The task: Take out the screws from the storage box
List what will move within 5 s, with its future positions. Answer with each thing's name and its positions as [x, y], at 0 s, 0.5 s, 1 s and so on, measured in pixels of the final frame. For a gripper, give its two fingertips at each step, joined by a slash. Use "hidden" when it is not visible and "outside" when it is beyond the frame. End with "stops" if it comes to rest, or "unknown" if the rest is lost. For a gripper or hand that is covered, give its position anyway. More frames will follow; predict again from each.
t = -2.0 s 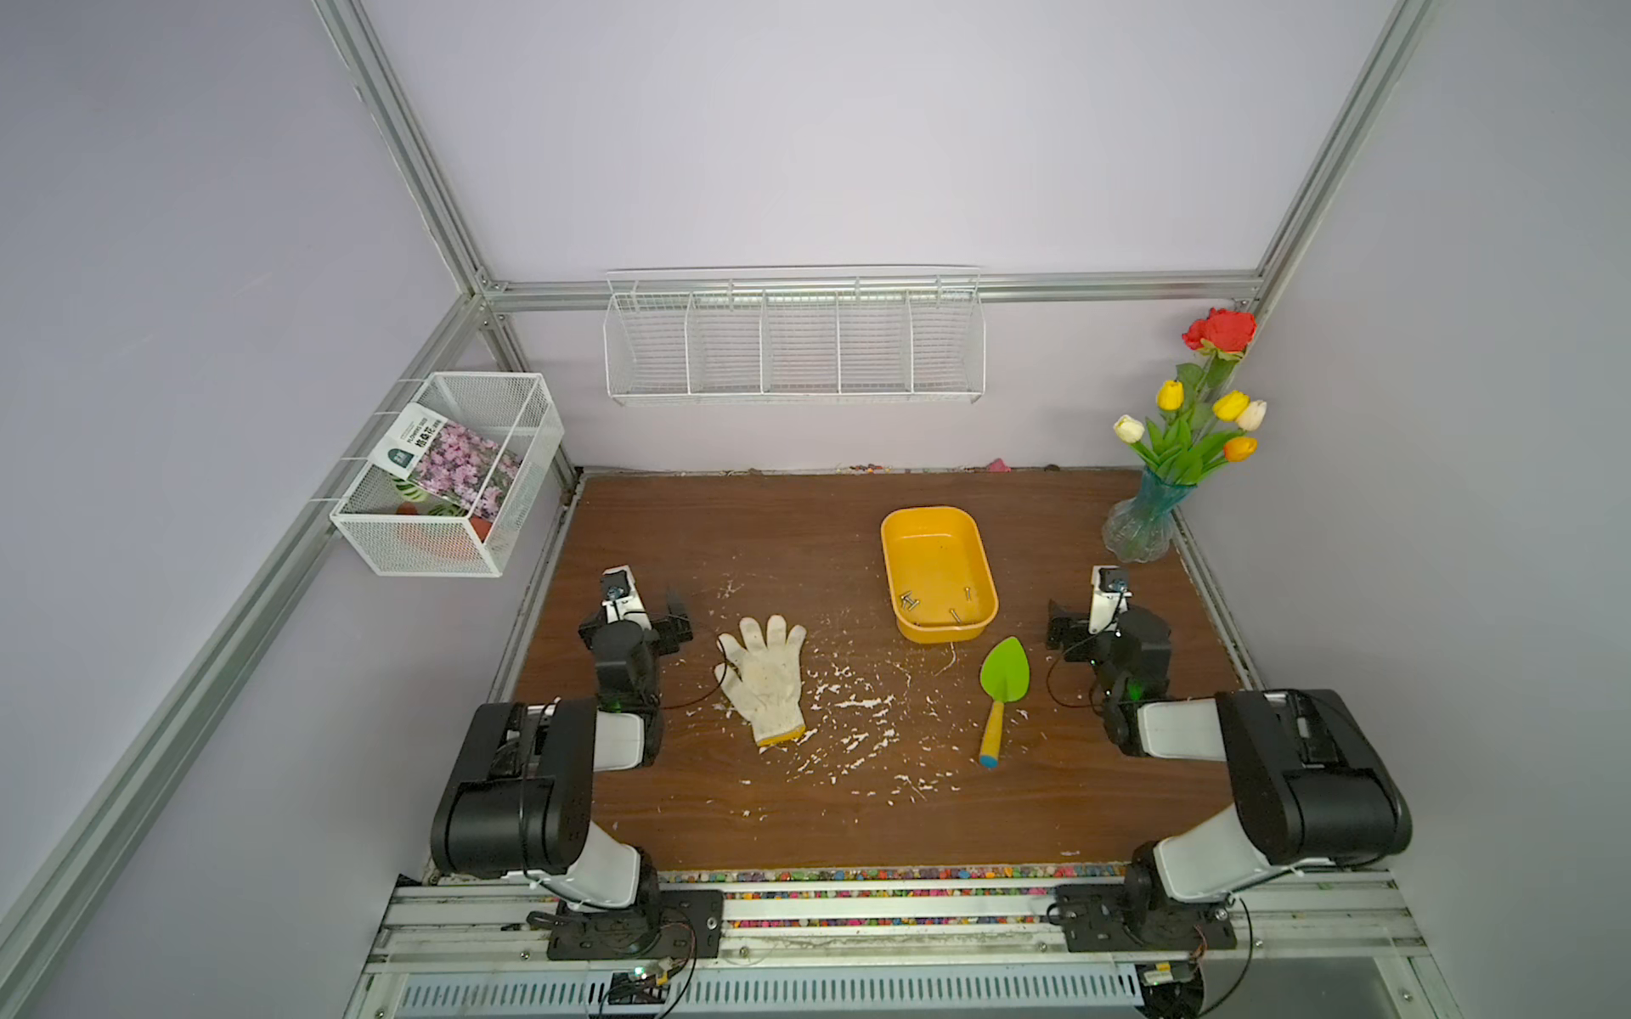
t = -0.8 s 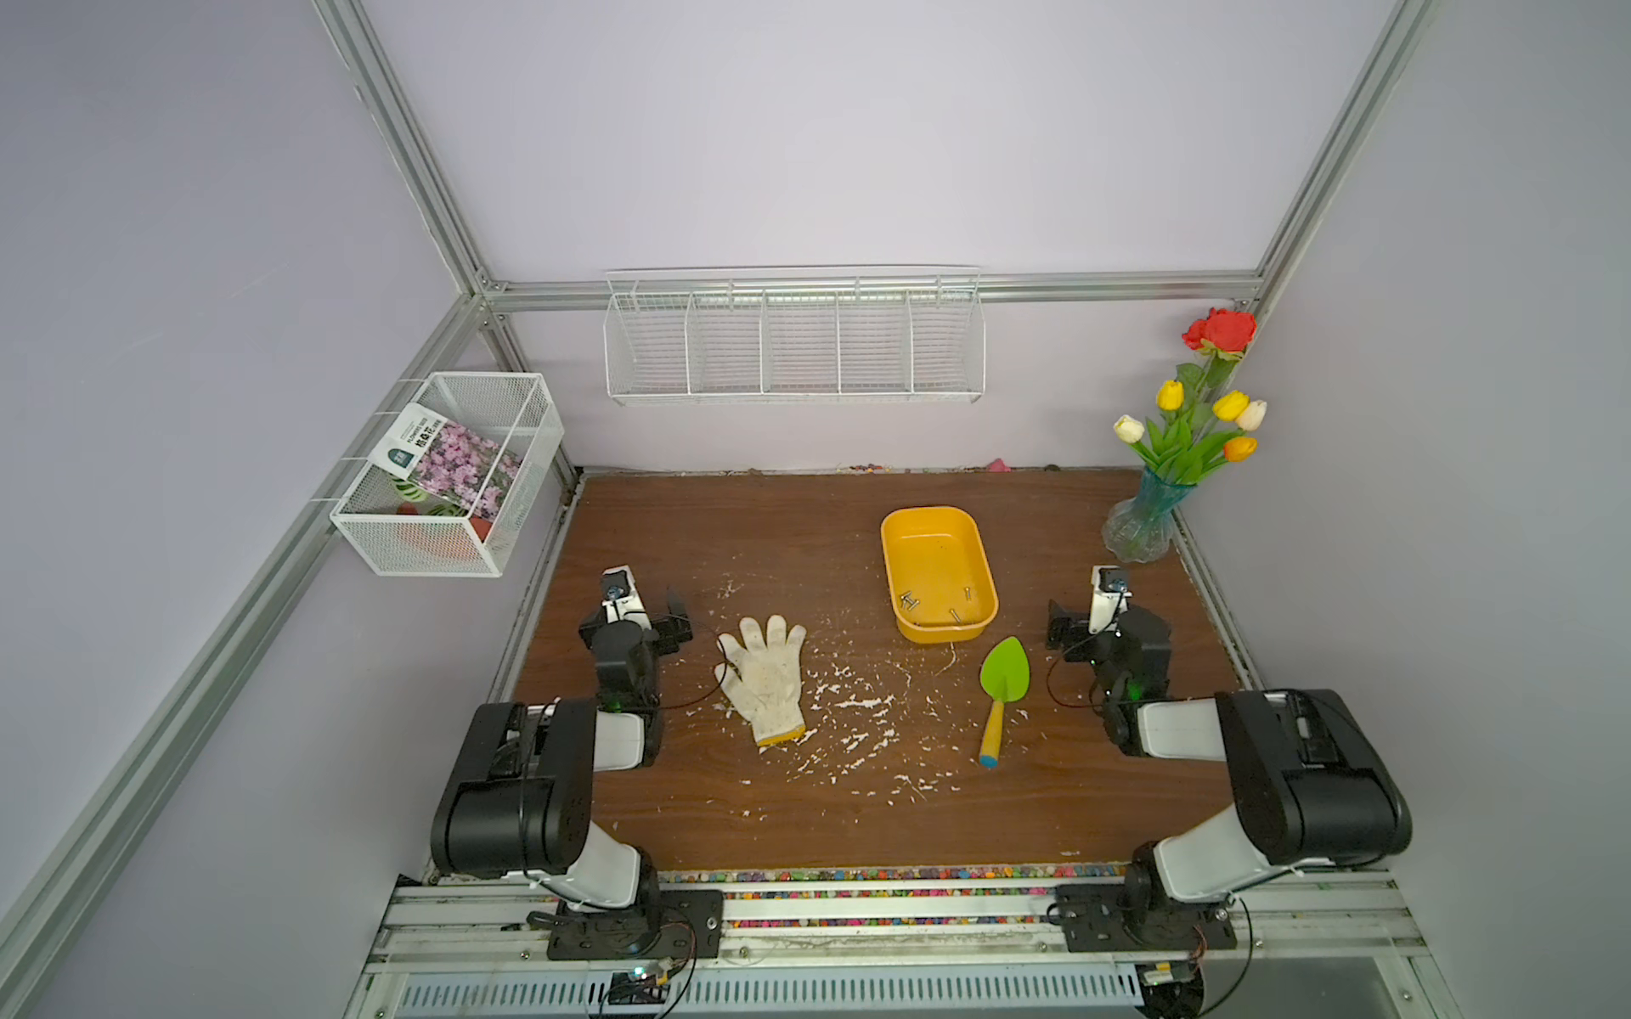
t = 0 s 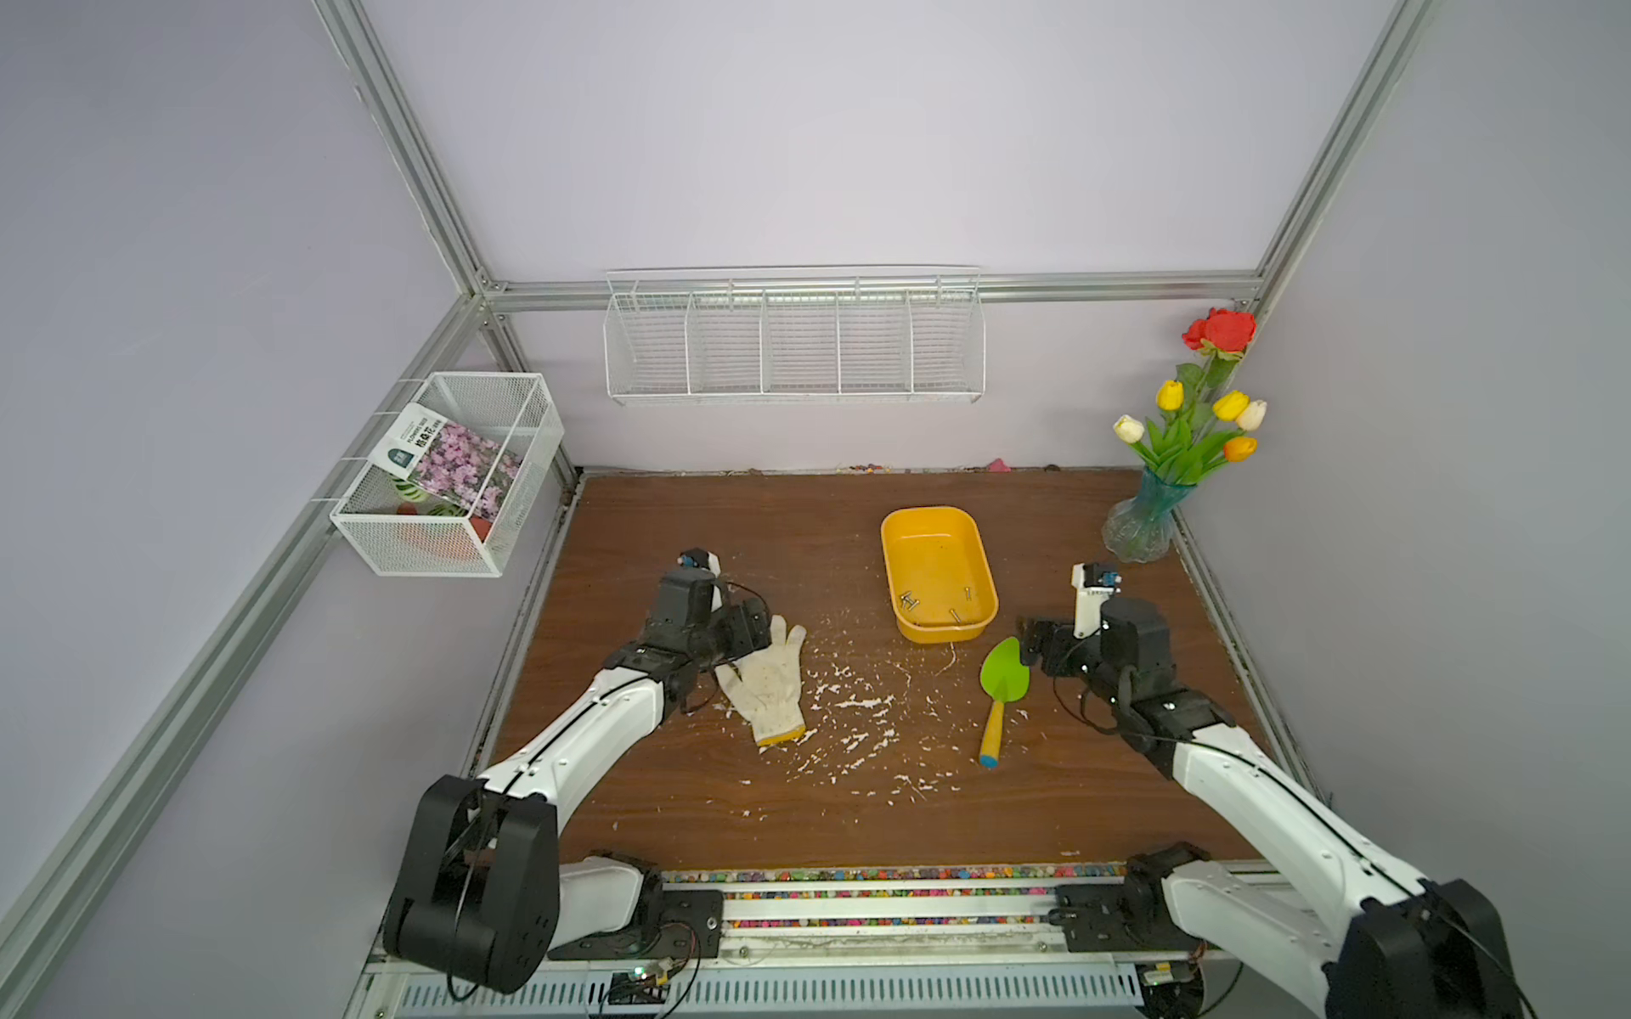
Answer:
white work glove: [762, 680] [764, 680] [760, 664] [714, 607] [690, 594] stops
green trowel with yellow handle: [1002, 693] [1002, 693] [1002, 693] [1001, 694] [1010, 699] [1062, 677] [1110, 641] stops
left gripper: [749, 609]/[767, 639] [759, 643]/[768, 672] [753, 641]/[755, 654] [719, 574]/[722, 585] [708, 555]/[711, 573] [768, 550]/[771, 575] [846, 558]/[850, 582] [864, 564]/[869, 586] [859, 570]/[864, 591] [829, 584]/[832, 604] [817, 588]/[820, 609]
right gripper: [1022, 660]/[1024, 624] [1008, 718]/[1011, 682] [1000, 738]/[1003, 704] [984, 746]/[988, 720] [999, 747]/[1009, 736] [1051, 721]/[1064, 712] [1092, 675]/[1107, 668] [1073, 647]/[1085, 636] [1035, 614]/[1035, 589] [996, 604]/[1002, 586] [986, 606]/[994, 594]

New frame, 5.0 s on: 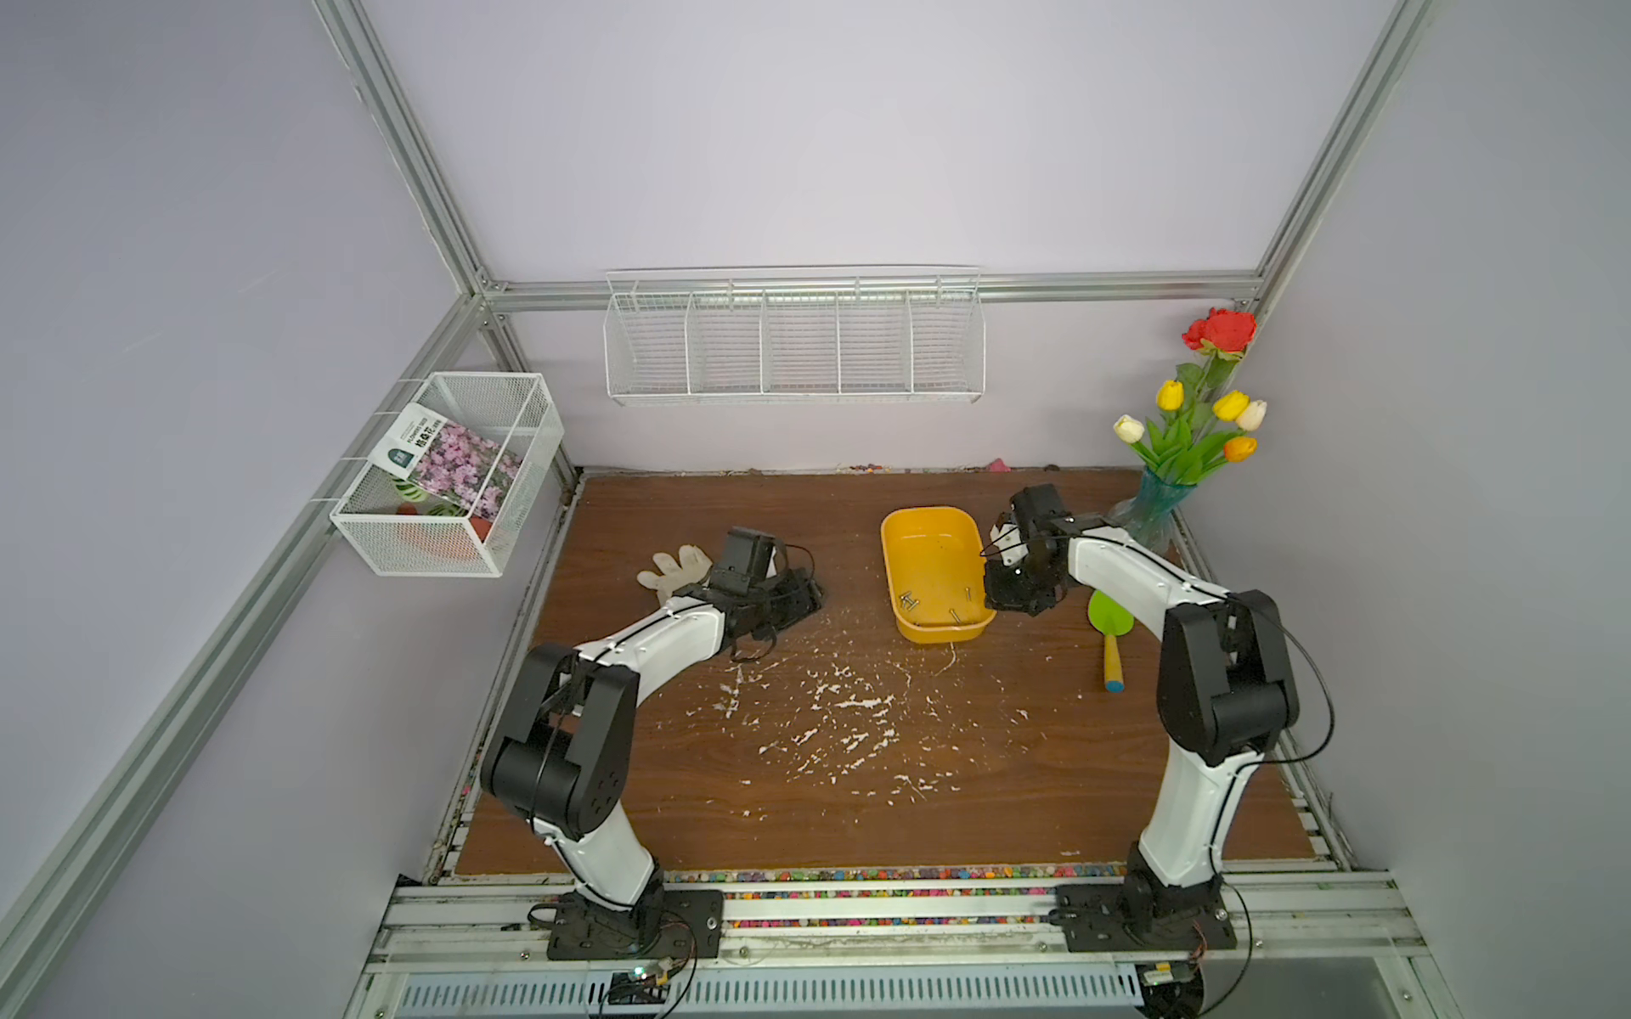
yellow storage box: [938, 573] [928, 583] [928, 594] [911, 642] [889, 669] [873, 680] stops
small silver screw: [956, 614] [940, 629] [938, 634] [887, 679] [861, 691] [852, 693] [859, 693] [859, 693] [859, 693] hidden hidden
left gripper: [818, 588]/[821, 609] [803, 588]/[808, 609] [800, 591]/[803, 611] [800, 593]/[803, 614] [797, 604]/[799, 624] [795, 609]/[798, 629] [795, 609]/[798, 629] [795, 609]/[798, 632] [790, 611]/[793, 634] [747, 607]/[752, 630] [726, 611]/[731, 632]
right gripper: [986, 606]/[994, 594] [984, 604]/[989, 596] [986, 611]/[991, 604] [971, 662]/[977, 655] [946, 705]/[951, 697] [927, 725]/[932, 717] [945, 721]/[945, 701] [905, 693]/[917, 701] [866, 698]/[879, 703] [859, 707]/[868, 711] [858, 710]/[865, 713]

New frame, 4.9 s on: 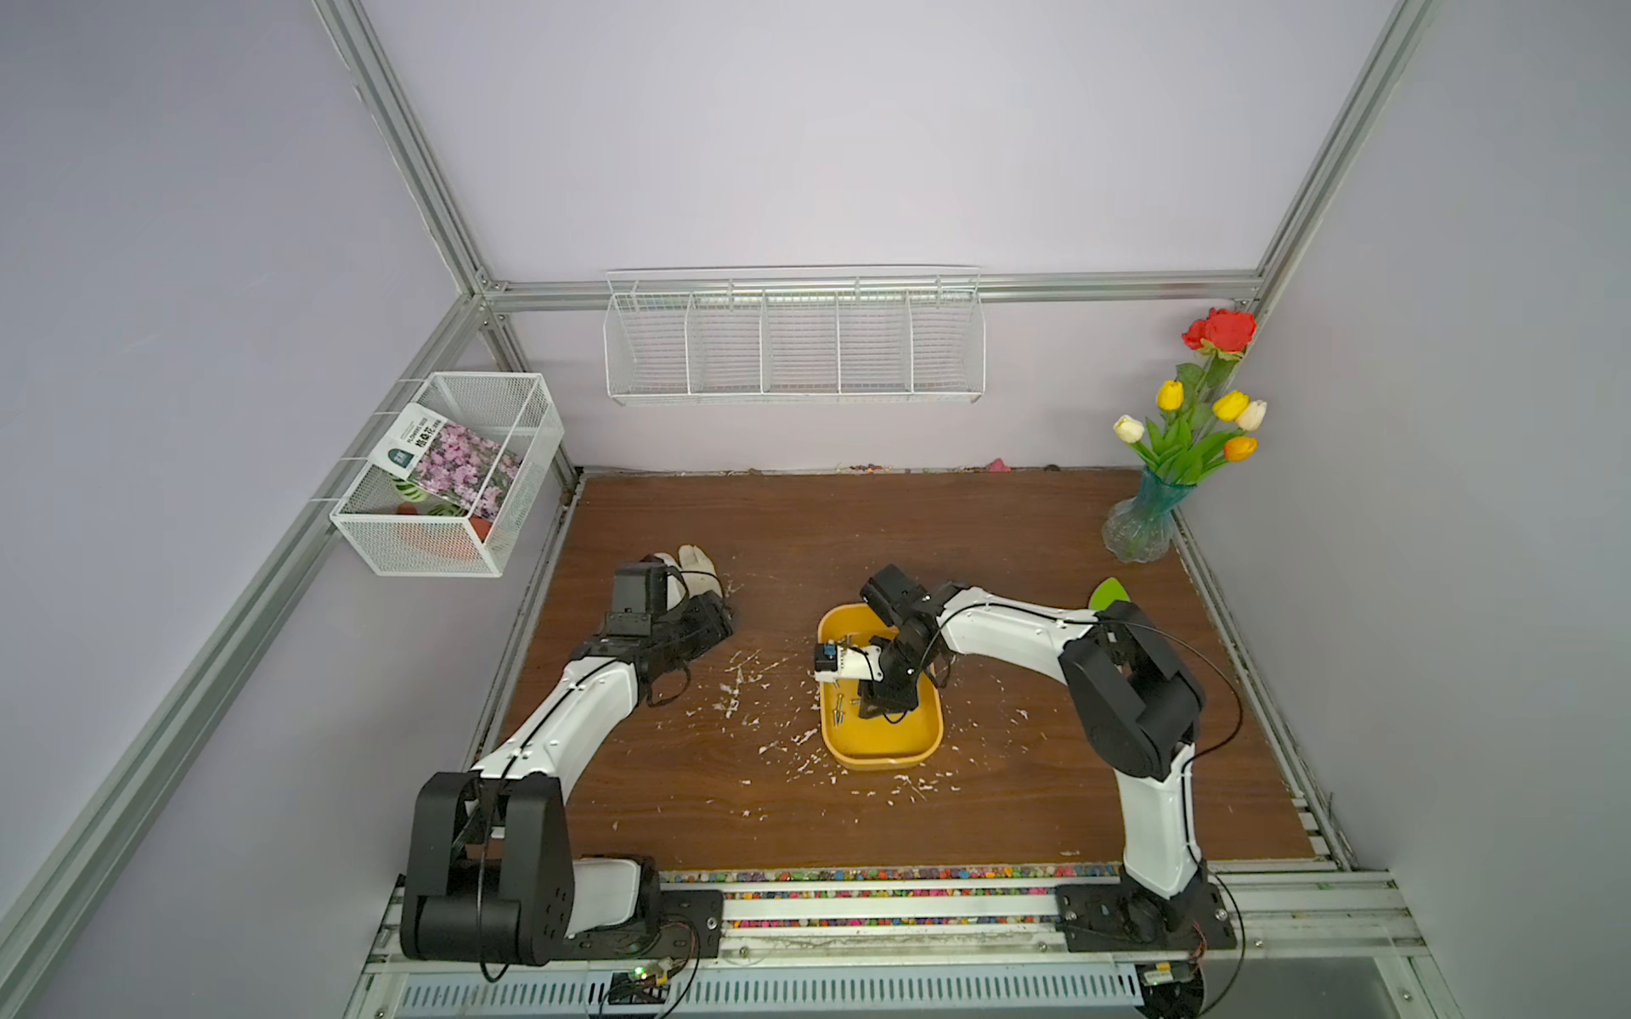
left gripper: [726, 611]/[731, 632] [724, 611]/[729, 632] [723, 610]/[728, 632] [722, 609]/[727, 632] [774, 581]/[775, 606] [865, 594]/[863, 619] [892, 627]/[888, 649] [897, 645]/[893, 661] stops
right gripper: [859, 711]/[866, 713] [856, 708]/[861, 711] [855, 695]/[860, 698] [854, 682]/[859, 685] [885, 625]/[890, 629] [970, 629]/[975, 634] [995, 657]/[1000, 660] [990, 677]/[995, 679] [987, 682]/[994, 687] [988, 672]/[997, 680] [995, 645]/[1003, 655]

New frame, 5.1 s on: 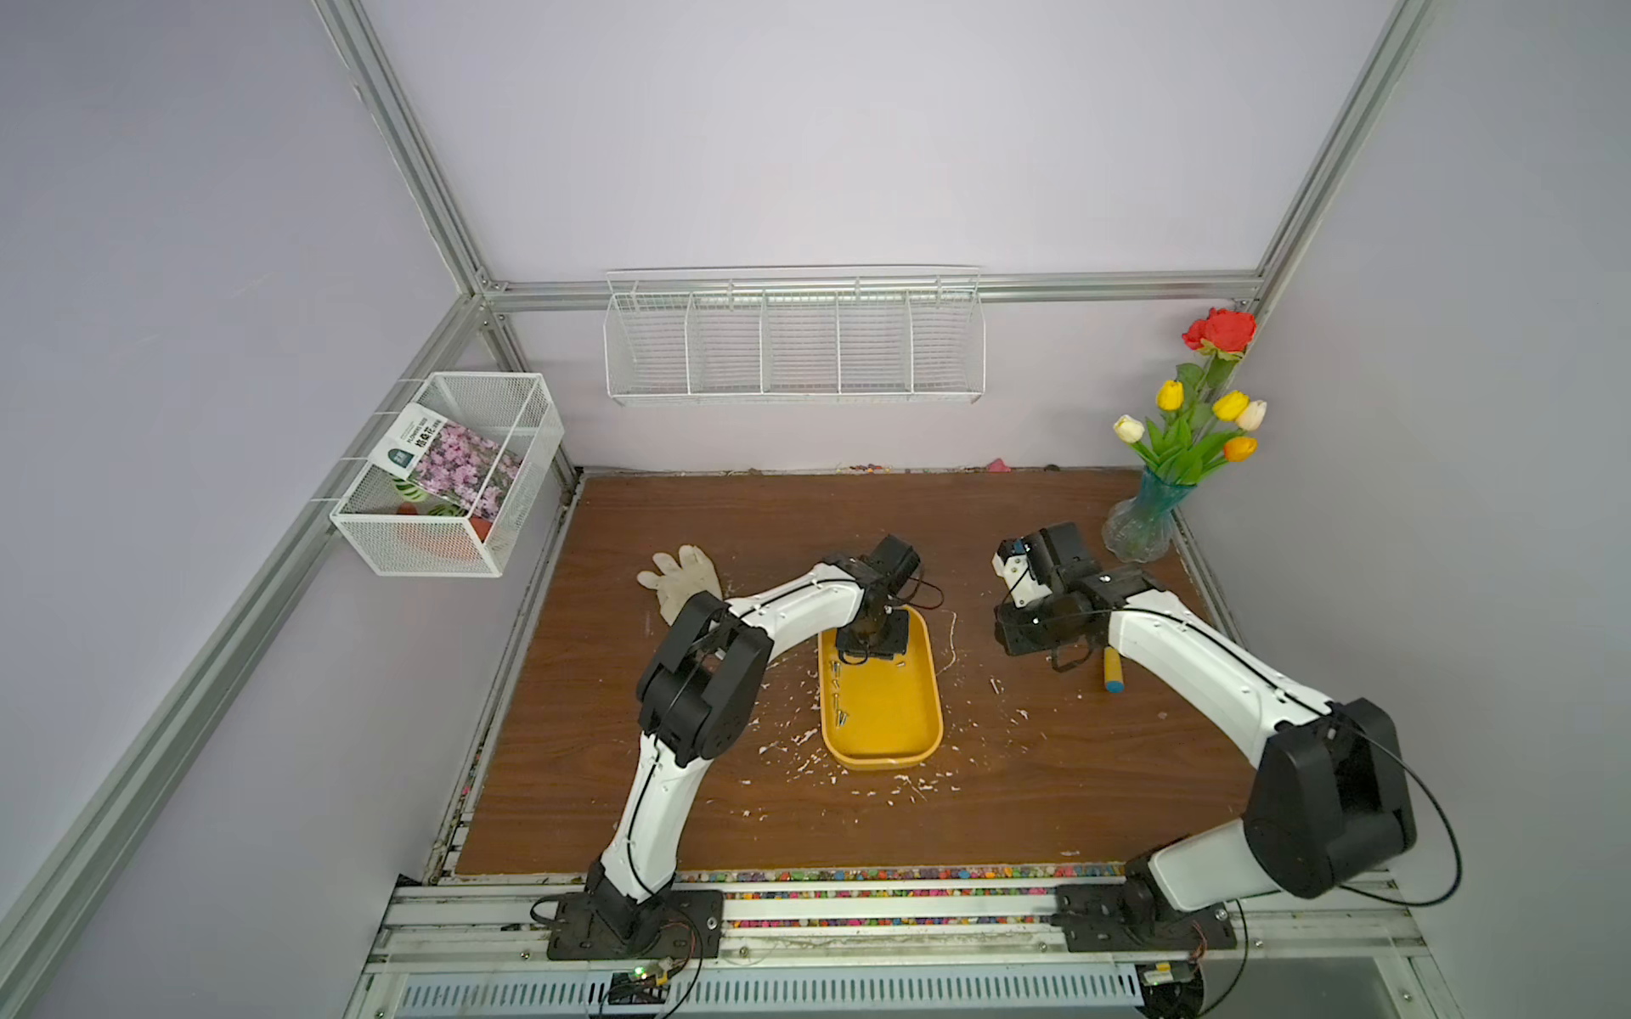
left gripper: [900, 650]/[897, 657] [900, 650]/[897, 657] [826, 599]/[826, 606] [806, 637]/[806, 645] [786, 675]/[786, 683] [782, 683]/[782, 690] [782, 683]/[782, 690] [782, 683]/[782, 694] [787, 666]/[787, 682] [826, 627]/[822, 644] [902, 649]/[891, 665]
right gripper: [996, 639]/[1004, 650] [986, 627]/[996, 639] [917, 642]/[928, 652] [882, 657]/[893, 667] [846, 672]/[858, 682] [832, 673]/[845, 683] [833, 677]/[844, 687] [835, 682]/[844, 688] [846, 675]/[853, 680] [908, 648]/[913, 653] [990, 677]/[996, 682]

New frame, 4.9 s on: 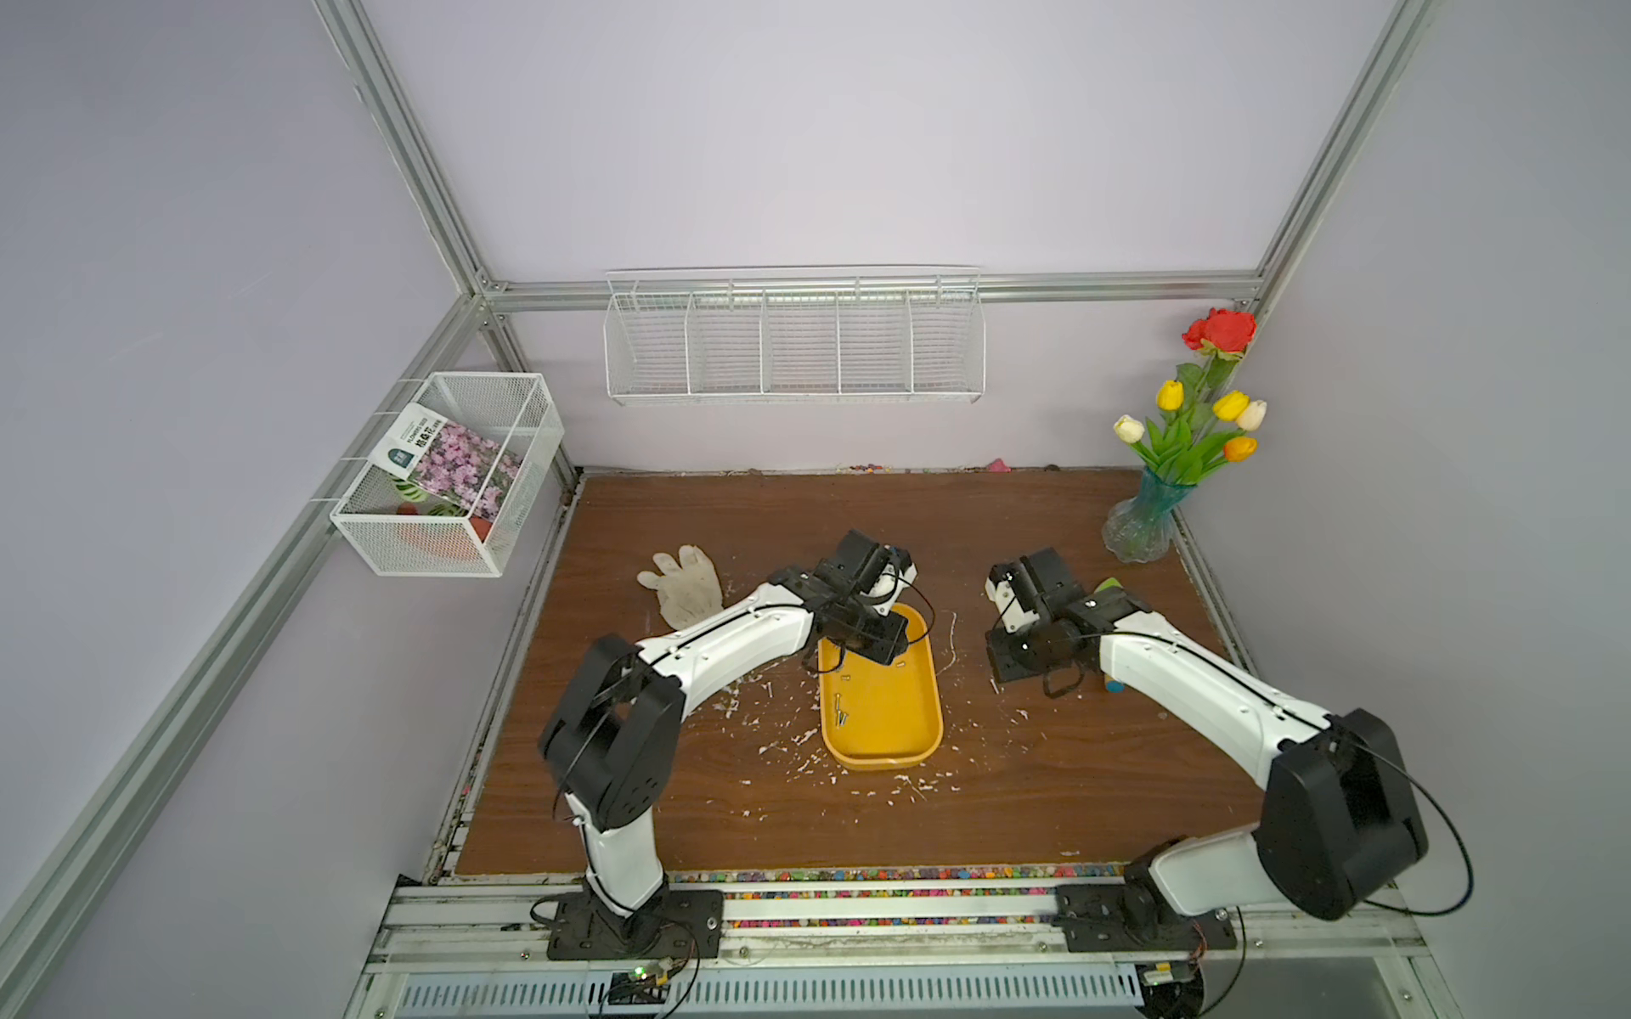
left gripper: [900, 647]/[889, 662] [910, 658]/[899, 674] [917, 667]/[907, 683] [914, 675]/[905, 687] [913, 675]/[907, 683] [914, 671]/[909, 679] [913, 670]/[908, 678] [883, 647]/[880, 654] [834, 633]/[832, 640] [790, 679]/[790, 687] [782, 694]/[782, 702]
right gripper: [991, 673]/[996, 678] [987, 694]/[992, 699] [984, 711]/[989, 716] [982, 705]/[989, 713] [983, 689]/[993, 698] [986, 681]/[996, 691] [988, 672]/[998, 682] [967, 670]/[977, 680] [912, 663]/[923, 673] [857, 678]/[870, 688] [845, 685]/[857, 695]

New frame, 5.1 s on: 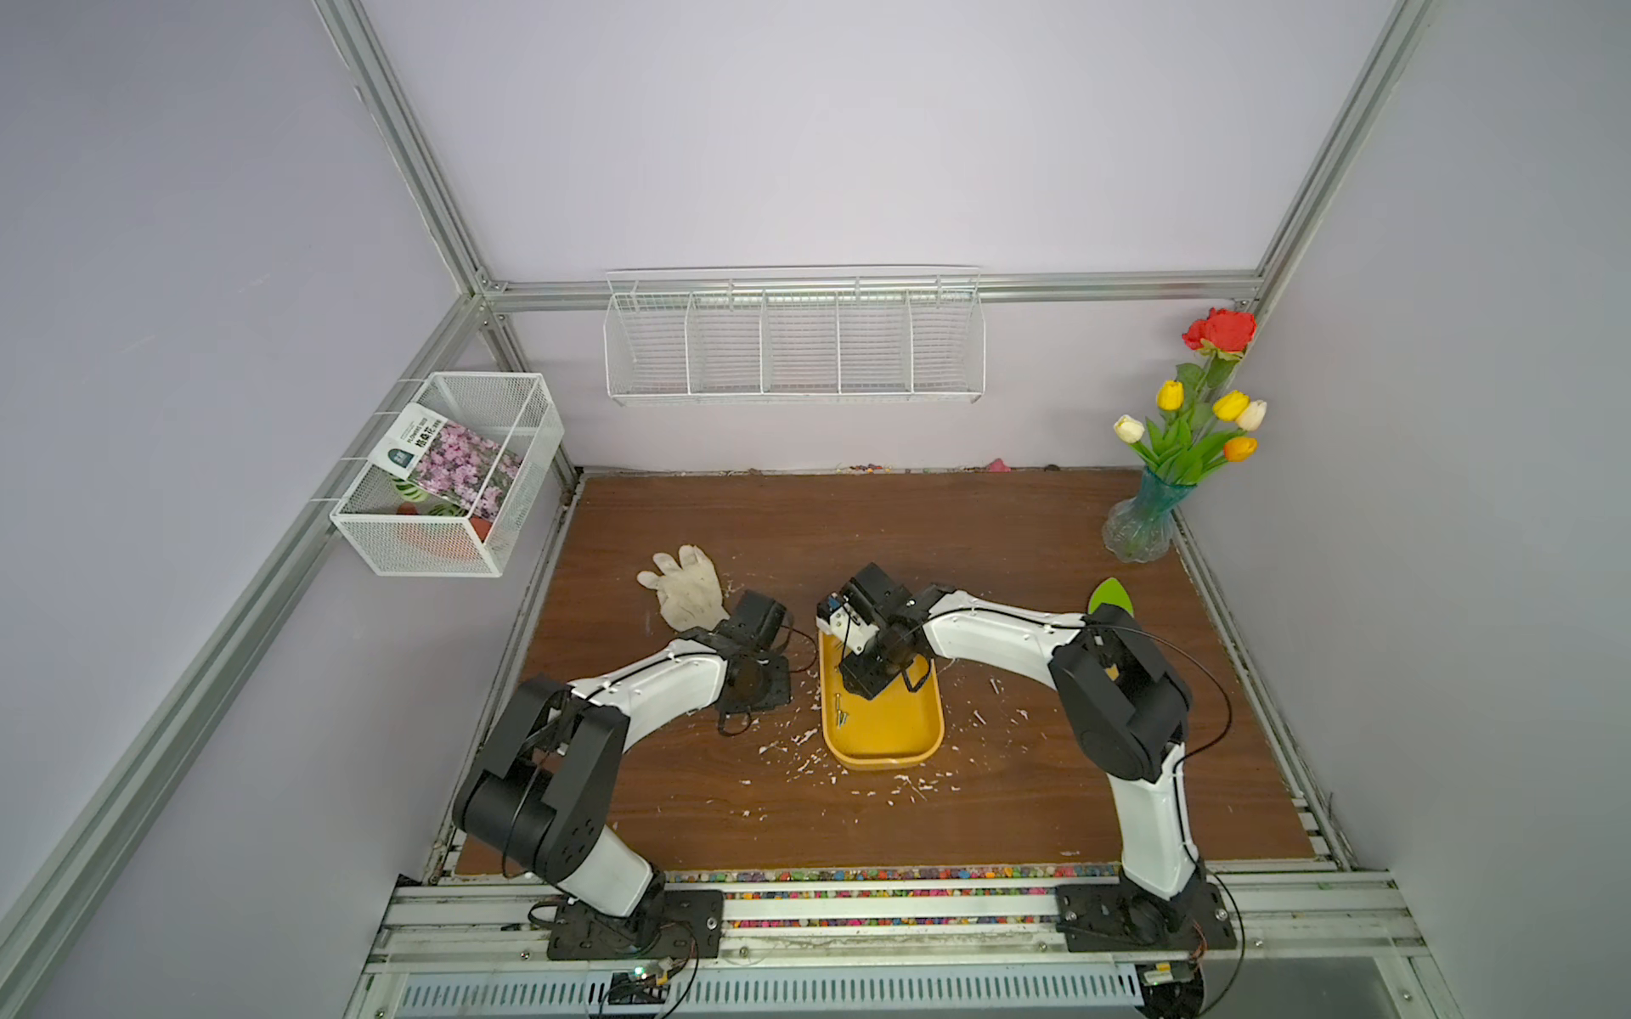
left gripper: [782, 695]/[782, 703] [783, 694]/[783, 702] [784, 692]/[784, 701] [787, 683]/[787, 693] [794, 645]/[794, 657] [787, 660]/[787, 672] [785, 665]/[785, 677] [785, 667]/[785, 680] [785, 667]/[785, 680] [787, 665]/[787, 678] [798, 642]/[798, 655]
right gripper: [844, 685]/[856, 695] [842, 684]/[854, 694] [840, 683]/[851, 692] [841, 680]/[851, 688] [854, 667]/[865, 677] [841, 680]/[854, 690] [834, 685]/[844, 693] [831, 683]/[841, 691] [833, 683]/[839, 688] [836, 683]/[841, 688] [856, 652]/[861, 657]

